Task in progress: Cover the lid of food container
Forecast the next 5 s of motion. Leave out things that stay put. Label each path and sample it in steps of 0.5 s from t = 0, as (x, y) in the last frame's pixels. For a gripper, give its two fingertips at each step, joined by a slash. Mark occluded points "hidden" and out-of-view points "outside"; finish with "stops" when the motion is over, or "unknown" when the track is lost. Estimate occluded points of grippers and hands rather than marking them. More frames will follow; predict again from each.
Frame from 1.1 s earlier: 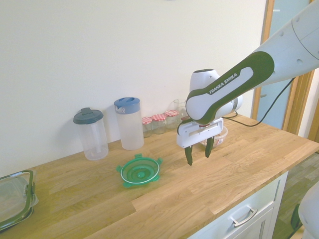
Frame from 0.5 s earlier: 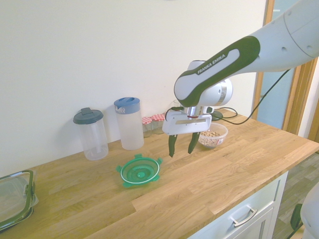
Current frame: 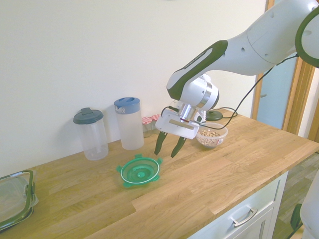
green round container lid: (140, 171) (140, 171) (140, 171) (140, 171) (138, 172) (138, 172) (139, 171) (141, 169) (157, 144) (181, 118) (204, 103)
robot gripper: (156, 155)/(172, 158) (153, 158)/(169, 162) (144, 163)/(159, 170) (138, 162)/(153, 170) (136, 163)/(151, 171) (141, 167)/(150, 171) (145, 167)/(149, 169) (148, 165)/(151, 167) (162, 138)/(165, 137) (183, 110)/(186, 108) (203, 95)/(205, 93)

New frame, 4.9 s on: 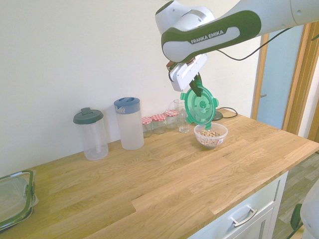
green round container lid: (200, 105) (217, 97) (225, 97) (219, 107) (216, 115) (213, 118) (211, 119) (211, 122) (211, 124) (211, 127) (211, 129)
robot gripper: (199, 97)/(201, 94) (214, 91)/(216, 89) (221, 93)/(222, 91) (214, 104)/(215, 101) (211, 111)/(212, 109) (207, 116)/(208, 113) (204, 118)/(206, 113) (204, 122)/(207, 113) (203, 126)/(208, 113) (197, 132)/(203, 114) (190, 134)/(194, 115)

